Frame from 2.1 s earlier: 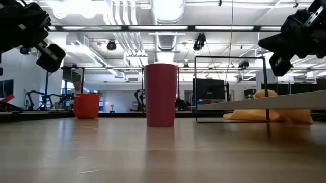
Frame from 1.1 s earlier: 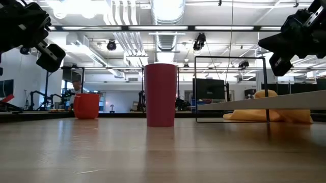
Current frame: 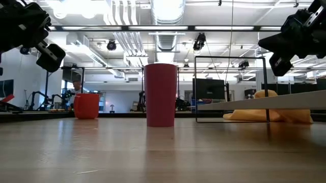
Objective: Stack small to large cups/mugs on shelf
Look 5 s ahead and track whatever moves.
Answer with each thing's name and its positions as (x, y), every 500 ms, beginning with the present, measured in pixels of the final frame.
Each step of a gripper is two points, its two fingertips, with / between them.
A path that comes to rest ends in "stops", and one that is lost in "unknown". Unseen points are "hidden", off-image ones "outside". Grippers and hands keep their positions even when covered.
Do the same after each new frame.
robot's left gripper: (44, 20)/(44, 20) (44, 21)/(44, 21) (42, 19)/(42, 19) outside outside outside outside outside (84, 15)/(84, 15) (93, 33)/(97, 32) (97, 65)/(101, 66)
robot's right gripper: (258, 43)/(258, 43) (257, 43)/(257, 43) (260, 17)/(260, 17) outside outside outside outside outside outside outside outside

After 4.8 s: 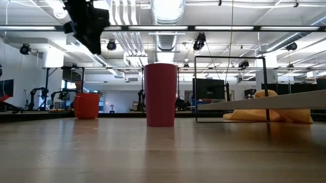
red mug: (87, 106) (87, 106) (87, 106) (89, 101) (92, 91) (134, 44) (190, 19) (218, 38) (227, 63) (228, 74) (228, 76)
robot's left gripper: (98, 52)/(102, 53) (101, 75)/(105, 76) (96, 88)/(100, 89) (95, 96)/(98, 97) (94, 93)/(94, 93) (133, 35)/(133, 35) outside (219, 18)/(219, 18) (226, 46)/(226, 46) (228, 59)/(228, 59) (227, 61)/(227, 61)

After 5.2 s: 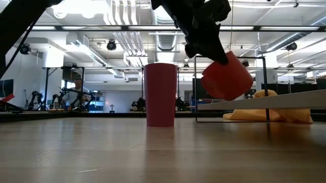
red mug: (227, 77) (225, 80) (231, 79) (243, 79) stops
robot's left gripper: (226, 62)/(226, 62) (225, 68)/(225, 68) (227, 67)/(229, 65) (237, 56)/(239, 54) (239, 48)/(241, 46) (237, 54)/(240, 51) (237, 54)/(240, 52) (205, 23)/(207, 21) (114, 15)/(116, 11) outside outside
robot's right gripper: outside outside outside outside outside outside outside outside outside (224, 3)/(224, 3) (215, 20)/(215, 20)

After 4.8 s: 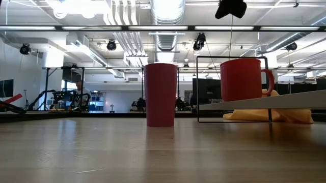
faceted copper cup: hidden hidden hidden hidden (1, 76) (85, 48) (182, 32) (247, 36) (256, 51) (259, 58) (259, 55)
robot's left gripper: outside outside outside outside outside (40, 14)/(40, 14) outside (235, 9)/(235, 9) (236, 36)/(236, 36) stops
robot's right gripper: (216, 17)/(216, 17) (215, 17)/(215, 17) (217, 13)/(217, 13) (220, 8)/(220, 8) (220, 8)/(220, 8) (234, 16)/(234, 16) (244, 10)/(244, 10) (254, 22)/(254, 22) (255, 28)/(255, 28) (255, 28)/(255, 28) outside

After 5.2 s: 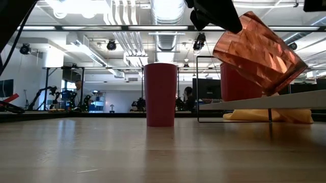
faceted copper cup: (259, 53) (261, 48) (267, 48) (271, 46) (275, 50) (277, 51) (276, 52) (273, 54) (273, 55) (279, 52) (279, 52)
robot's left gripper: (239, 31)/(239, 31) (241, 26)/(241, 26) (248, 23)/(248, 23) (265, 11)/(265, 11) (277, 13)/(277, 13) (278, 13)/(278, 13) (284, 26)/(287, 23) (286, 24)/(289, 21) (295, 13)/(299, 9) outside (211, 3)/(213, 0)
robot's right gripper: outside (305, 37)/(305, 37) (307, 52)/(307, 52) (309, 58)/(309, 58) (305, 58)/(305, 58) (305, 60)/(305, 60) (305, 61)/(305, 61) (306, 62)/(307, 62) (319, 65)/(319, 65) (312, 62)/(312, 62) (306, 32)/(306, 32)

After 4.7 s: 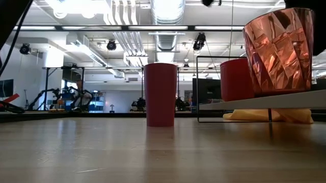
tall pink tumbler: (160, 95) (160, 95) (160, 95) (160, 95) (160, 95) (164, 92) (180, 69) (183, 57) (178, 63) (182, 71) (184, 72)
robot's left gripper: outside (167, 36)/(168, 35) (169, 58)/(170, 58) (175, 61)/(177, 60) (173, 66)/(175, 65) (172, 74)/(172, 74) (184, 26)/(184, 26) outside (170, 3)/(170, 3) (181, 13)/(181, 5) outside
robot's right gripper: (312, 56)/(312, 56) (287, 14)/(287, 14) (283, 12)/(283, 12) (284, 13)/(284, 13) (284, 13)/(284, 13) (284, 14)/(284, 14) (286, 19)/(286, 19) (282, 19)/(282, 19) outside outside outside

